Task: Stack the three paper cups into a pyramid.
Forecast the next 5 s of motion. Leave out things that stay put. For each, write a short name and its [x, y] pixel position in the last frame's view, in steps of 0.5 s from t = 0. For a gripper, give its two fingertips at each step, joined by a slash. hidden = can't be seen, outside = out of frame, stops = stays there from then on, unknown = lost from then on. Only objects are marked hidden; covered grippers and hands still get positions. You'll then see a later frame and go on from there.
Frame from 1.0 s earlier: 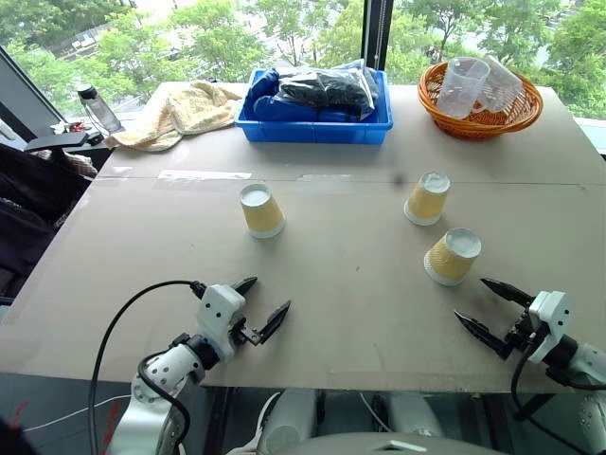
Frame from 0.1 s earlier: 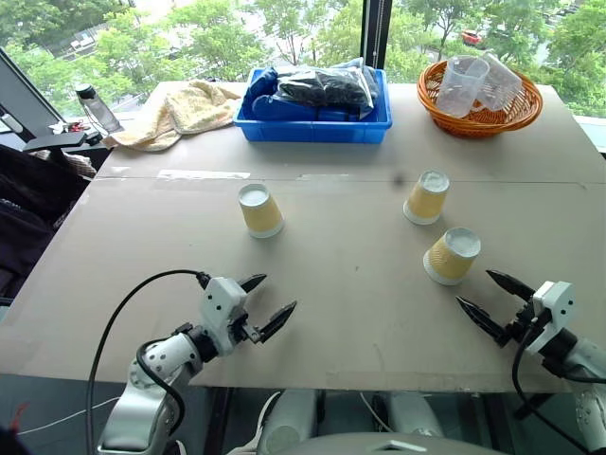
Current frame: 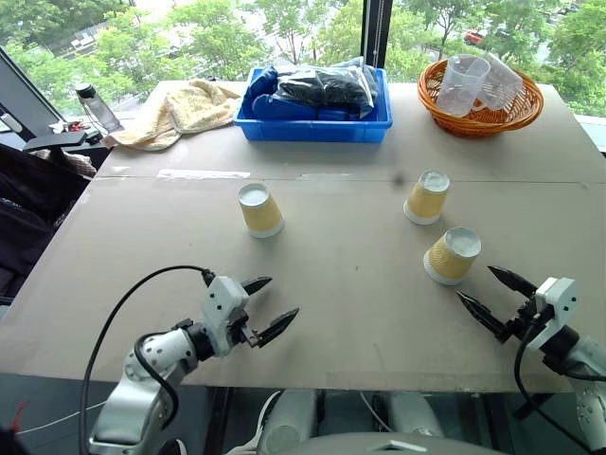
yellow paper cup: [452, 257] [446, 256] [440, 254] [411, 259] [348, 275] [335, 278] [333, 278] stops
yellow paper cup: [427, 199] [422, 197] [418, 195] [418, 195] [418, 195] [418, 195] [415, 195] [412, 194] [408, 213] [402, 246] [384, 281]
yellow paper cup: [261, 210] [253, 212] [251, 212] [249, 212] stops
left gripper: [273, 279]/[299, 308] [294, 238]/[303, 289] [289, 240]/[296, 290] [281, 237]/[288, 288] [273, 239]/[278, 290] [273, 191]/[285, 238] [286, 171]/[305, 213] [293, 181]/[312, 221] [295, 192]/[311, 235] [297, 207]/[310, 253] [300, 221]/[303, 273]
right gripper: [488, 265]/[456, 291] [475, 226]/[442, 253] [462, 231]/[432, 254] [427, 236]/[405, 260] [354, 241]/[337, 283] [400, 179]/[371, 216] [432, 161]/[399, 185] [428, 171]/[399, 190] [423, 191]/[396, 211] [417, 224]/[394, 249] [395, 256]/[375, 286]

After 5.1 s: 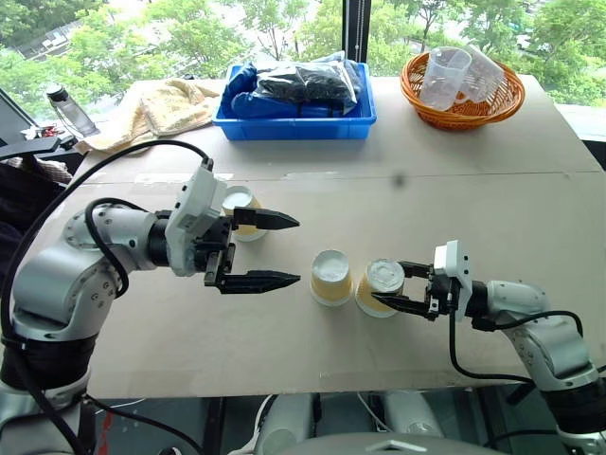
yellow paper cup: [244, 213] [244, 213] [244, 213] [254, 210] [254, 210] [254, 211] [267, 200] [364, 226] [364, 245] [364, 250] [364, 250]
left gripper: [300, 224]/[301, 277] [294, 227]/[297, 279] [285, 230]/[291, 281] [229, 196]/[265, 214] [227, 191]/[265, 207] [234, 190]/[269, 201] [246, 177]/[279, 189] [363, 189]/[381, 227] [371, 210]/[379, 253] [378, 201]/[378, 254] [373, 145]/[377, 203]
right gripper: [390, 263]/[371, 294] [389, 259]/[373, 296] [393, 256]/[382, 303] [429, 218]/[415, 265] [428, 200]/[413, 249] [430, 198]/[410, 247] [434, 199]/[414, 245] [463, 236]/[446, 282] [467, 237]/[446, 282] [467, 233]/[447, 280] [465, 242]/[447, 287]

